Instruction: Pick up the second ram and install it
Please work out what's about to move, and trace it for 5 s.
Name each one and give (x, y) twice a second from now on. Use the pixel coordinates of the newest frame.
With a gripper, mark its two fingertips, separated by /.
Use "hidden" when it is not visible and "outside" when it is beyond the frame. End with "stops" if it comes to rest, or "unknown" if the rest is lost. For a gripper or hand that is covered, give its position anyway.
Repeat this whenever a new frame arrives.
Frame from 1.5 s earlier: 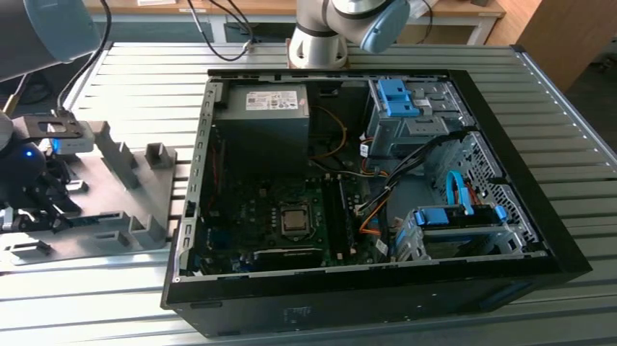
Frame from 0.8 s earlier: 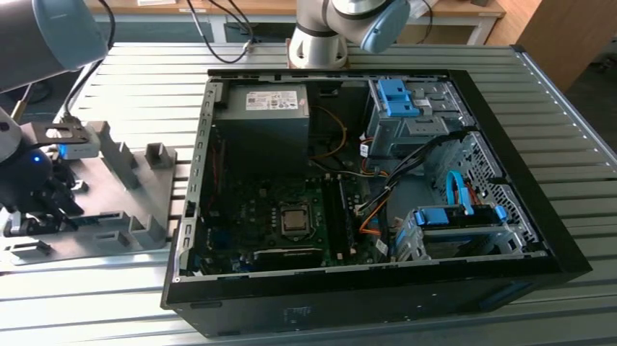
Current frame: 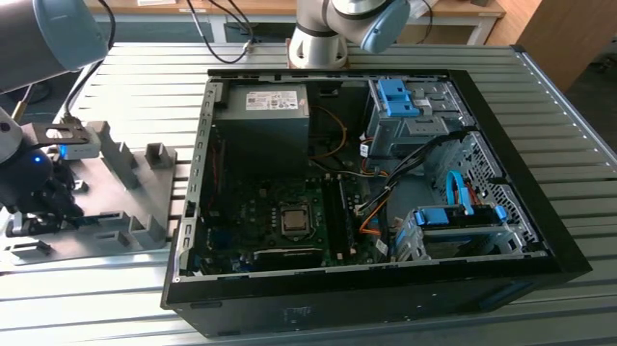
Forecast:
dark RAM stick: (76, 222) (76, 222) (76, 222) (76, 222) (76, 221) (74, 220) (71, 218) (68, 216) (66, 214) stops
gripper: (80, 222)/(76, 236) (78, 227)/(77, 231) (78, 228)/(78, 230) (79, 228)/(78, 230) (78, 228)/(78, 230) (76, 226)/(76, 229) (73, 224)/(73, 226) (72, 222)/(71, 225) (70, 221)/(69, 223) stops

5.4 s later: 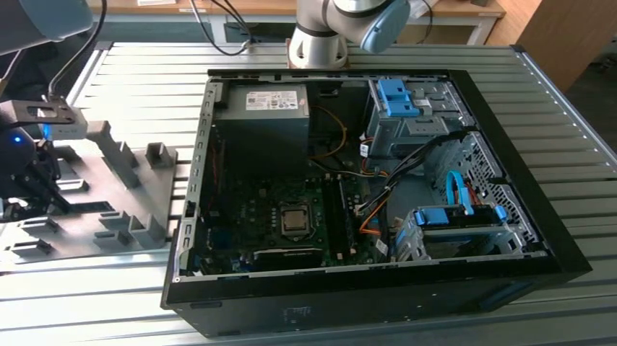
dark RAM stick: (63, 210) (61, 209) (60, 208) (59, 207) (58, 206) (57, 205) (56, 204) (54, 203) (53, 202) stops
gripper: (65, 217)/(65, 219) (64, 216)/(64, 218) (63, 215)/(63, 217) (62, 214)/(62, 217) (61, 213)/(60, 216) (60, 212)/(59, 215) (59, 211)/(58, 214) (58, 210)/(57, 213) (57, 209)/(56, 212) stops

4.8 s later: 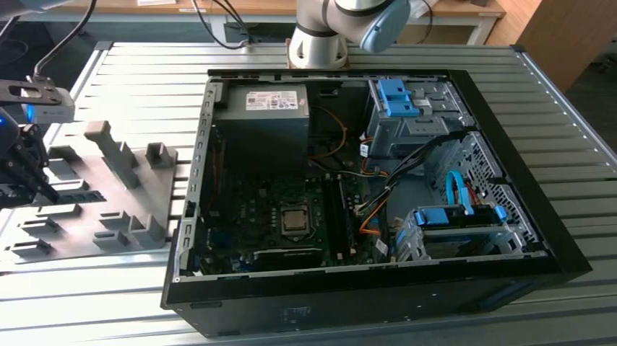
dark RAM stick: (51, 200) (49, 198) (46, 195) (44, 193) (42, 191) (40, 189) (38, 187) (36, 185) (34, 183) (33, 182) (30, 179)
gripper: (54, 207)/(53, 209) (51, 205)/(50, 207) (49, 203)/(48, 205) (47, 201)/(46, 204) (45, 200)/(44, 202) (43, 198)/(42, 200) (40, 196)/(39, 198) (38, 194)/(37, 196) (36, 192)/(35, 195) (33, 190)/(32, 192) (31, 188)/(30, 190)

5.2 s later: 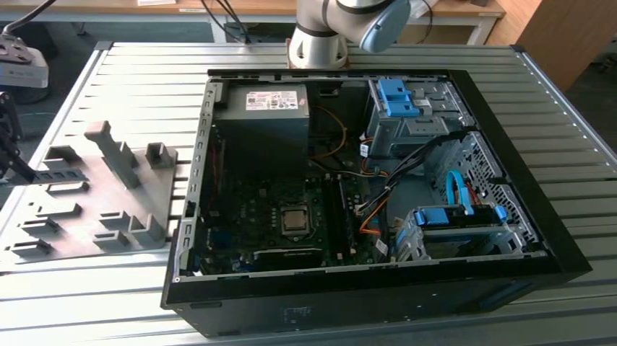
dark RAM stick: (29, 178) (26, 175) (24, 173) (20, 170) (17, 167) (13, 162) (9, 158) (6, 153) (3, 146) (0, 140) (0, 131)
gripper: (30, 187)/(28, 189) (27, 184)/(26, 187) (24, 182)/(22, 184) (20, 179)/(19, 181) (16, 176)/(15, 178) (12, 172)/(11, 175) (8, 168)/(7, 171) (3, 164)/(2, 167) outside outside outside

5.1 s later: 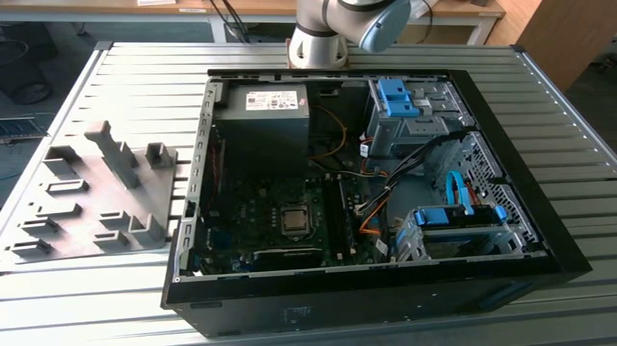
dark RAM stick: (0, 130) (0, 130) (0, 130) (1, 130) (3, 130) (15, 129) (29, 129) (42, 129) (57, 128) (71, 128) (86, 128)
gripper: outside outside outside outside (0, 139)/outside (16, 138)/(15, 141) (30, 138)/(28, 140) (44, 137)/(43, 140) (58, 136)/(57, 139) (74, 135)/(73, 138) (88, 135)/(87, 137)

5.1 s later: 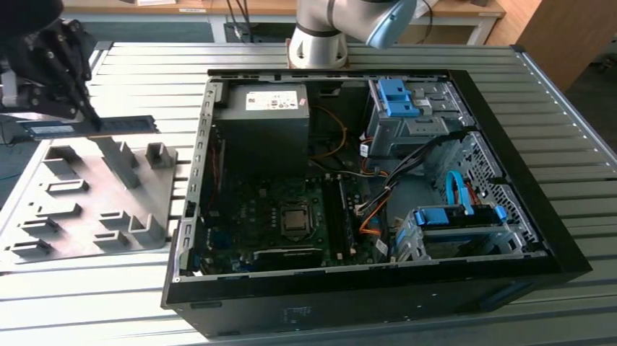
dark RAM stick: (89, 128) (102, 127) (118, 127) (133, 126) (147, 125) (162, 125) (174, 125) (186, 124) (198, 124) (209, 123) (216, 123)
gripper: (91, 135)/(90, 137) (105, 134)/(104, 136) (119, 133)/(118, 136) (133, 132)/(133, 135) (148, 131)/(148, 134) (162, 131)/(162, 133) (175, 130)/(174, 132) (187, 129)/(186, 132) (198, 129)/(198, 131) (209, 128)/(209, 130) (220, 127)/(220, 130)

